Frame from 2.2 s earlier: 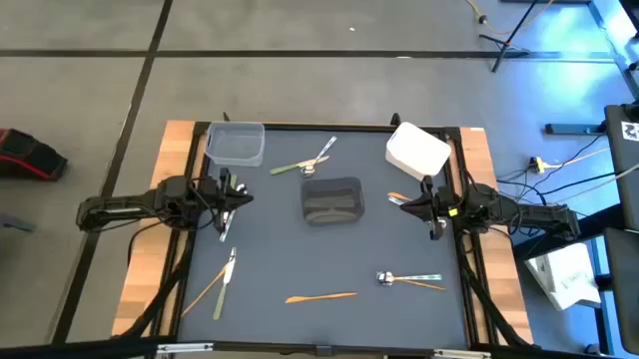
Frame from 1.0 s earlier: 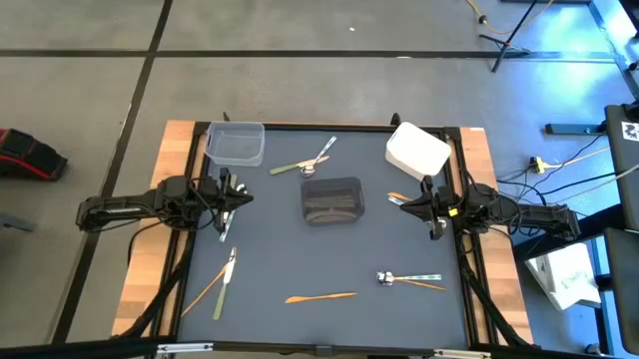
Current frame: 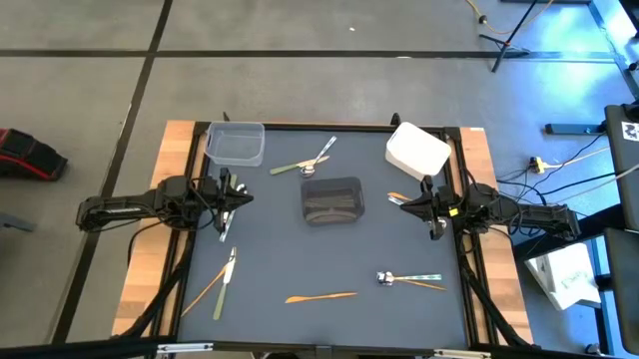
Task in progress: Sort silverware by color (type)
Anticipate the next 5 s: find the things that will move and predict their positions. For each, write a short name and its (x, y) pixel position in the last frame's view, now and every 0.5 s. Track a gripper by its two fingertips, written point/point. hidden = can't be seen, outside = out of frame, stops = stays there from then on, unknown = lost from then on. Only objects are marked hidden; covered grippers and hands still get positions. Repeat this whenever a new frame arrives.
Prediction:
metal spoon with patterned handle: (419, 212) (419, 212) (419, 212) (419, 212) (419, 212) (419, 211) (419, 210) (410, 190) (414, 149) (419, 136) (421, 148)
robot's left gripper: (253, 199)/(253, 200) (253, 192)/(253, 193) (245, 183)/(245, 184) (241, 179)/(241, 180) (238, 177)/(238, 178) stops
robot's right gripper: (402, 207)/(401, 207) (401, 189)/(401, 189) (400, 190)/(400, 189) (412, 205)/(414, 201) (409, 213)/(414, 202) (406, 212)/(408, 206) (407, 207)/(407, 207) (400, 188)/(401, 187) (406, 141)/(407, 141) (414, 130)/(415, 129) (416, 141)/(417, 141)

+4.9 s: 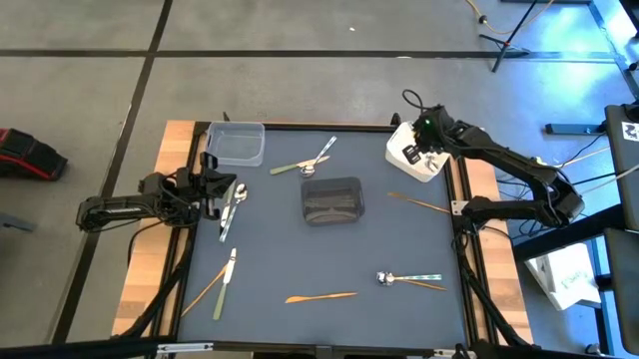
robot's left gripper: (235, 176)/(235, 177) (235, 176)/(235, 176) (235, 176)/(235, 176) (235, 176)/(235, 177) (243, 187)/(243, 187) (272, 212)/(272, 213) (282, 247)/(282, 248) (278, 258)/(278, 258) stops
robot's right gripper: (417, 140)/(418, 140) (414, 145)/(414, 145) (414, 147)/(417, 145) (408, 147)/(415, 141) (395, 200)/(398, 191) (398, 236)/(399, 226) (406, 273)/(407, 262) (406, 284)/(406, 274) (405, 278)/(405, 272) (404, 277)/(404, 272) (404, 270)/(404, 266)

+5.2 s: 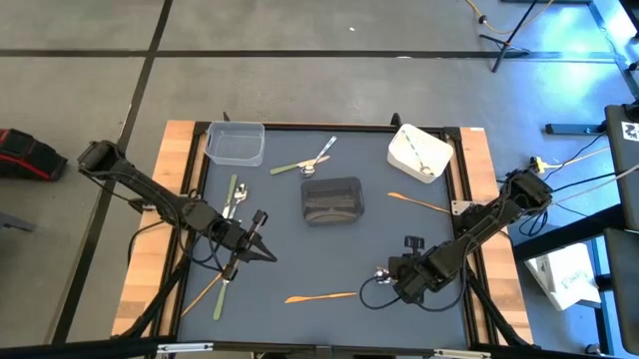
metal spoon with patterned handle: (405, 275) (404, 274) (403, 272) (405, 259) (408, 228) (415, 173) (418, 153) (419, 148) (419, 152) stops
robot's left gripper: (276, 261)/(276, 261) (276, 261)/(276, 261) (276, 261)/(276, 261) (276, 261)/(276, 261) (276, 260)/(276, 261) (277, 259)/(277, 260) (284, 241)/(284, 241) (284, 240)/(284, 241) (284, 240)/(284, 241) (284, 240)/(284, 241) (286, 233)/(286, 233)
robot's right gripper: (402, 272)/(402, 268) (404, 275)/(404, 270) (404, 273)/(404, 272) (405, 270)/(405, 269) (404, 227)/(404, 227) (413, 177)/(413, 177) (413, 149)/(413, 149) (418, 141)/(418, 141) (422, 151)/(422, 150) (419, 151)/(424, 148) (405, 142)/(412, 137)

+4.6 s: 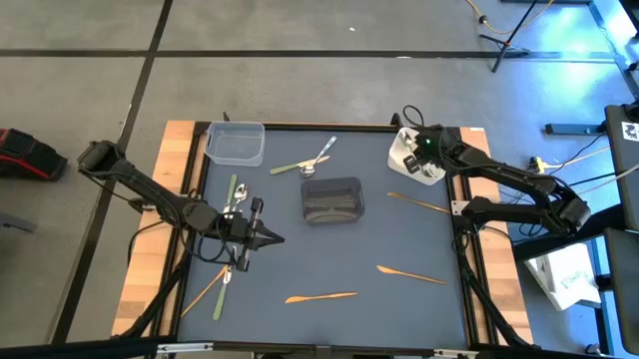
robot's left gripper: (284, 240)/(284, 241) (287, 225)/(287, 225) (296, 192)/(296, 192) (291, 182)/(294, 191) (265, 200)/(270, 207) (251, 205)/(258, 211) (248, 209)/(255, 216) (243, 212)/(250, 218) (232, 218)/(238, 223) stops
robot's right gripper: (417, 148)/(424, 144) (400, 144)/(407, 138) (374, 166)/(378, 157) (353, 182)/(357, 171) (347, 201)/(348, 190) stops

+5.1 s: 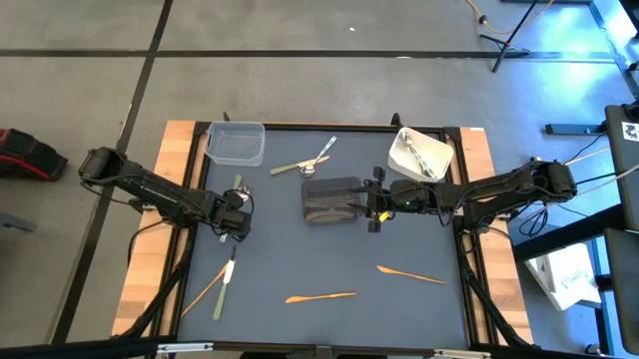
metal spoon with patterned handle: (235, 212) (243, 211) (272, 202) (302, 210) (321, 215) (324, 217) (324, 219) (324, 218) (325, 217) (334, 211) (361, 195)
robot's left gripper: (231, 220)/(234, 223) (237, 218)/(239, 219) (269, 203)/(271, 205) (308, 210)/(308, 212) (326, 214)/(326, 217) (323, 216)/(323, 218) (324, 219)/(324, 221) (325, 216)/(325, 218) (325, 216)/(325, 218) (324, 213)/(325, 222) (304, 211)/(305, 221)
robot's right gripper: (348, 203)/(349, 192) (348, 203)/(349, 192) (348, 203)/(350, 192) (345, 208)/(346, 197) (341, 213)/(341, 202) (336, 215)/(336, 201) (331, 221)/(329, 199) (328, 234)/(325, 213) (326, 217)/(326, 215) (330, 213)/(330, 212) (352, 191)/(352, 191)

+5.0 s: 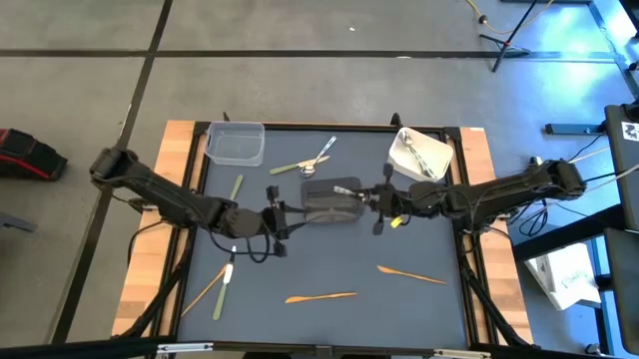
metal spoon with patterned handle: (359, 196) (385, 175) (408, 156) (417, 148) (419, 149) stops
robot's left gripper: (306, 212)/(307, 222) (292, 208)/(294, 218) (292, 209)/(294, 218) (292, 209)/(294, 218) (292, 209)/(294, 218) (292, 209)/(294, 219) (292, 209)/(294, 218) (292, 212)/(293, 222) (282, 204)/(285, 212) (250, 185)/(257, 190) (235, 189)/(242, 193)
robot's right gripper: (350, 192)/(351, 192) (374, 170)/(374, 170) (397, 151)/(397, 151) (413, 142)/(413, 142) (420, 145)/(420, 145) (419, 150)/(420, 149) (413, 149)/(419, 142) (371, 165)/(375, 156) (357, 207)/(358, 196) stops

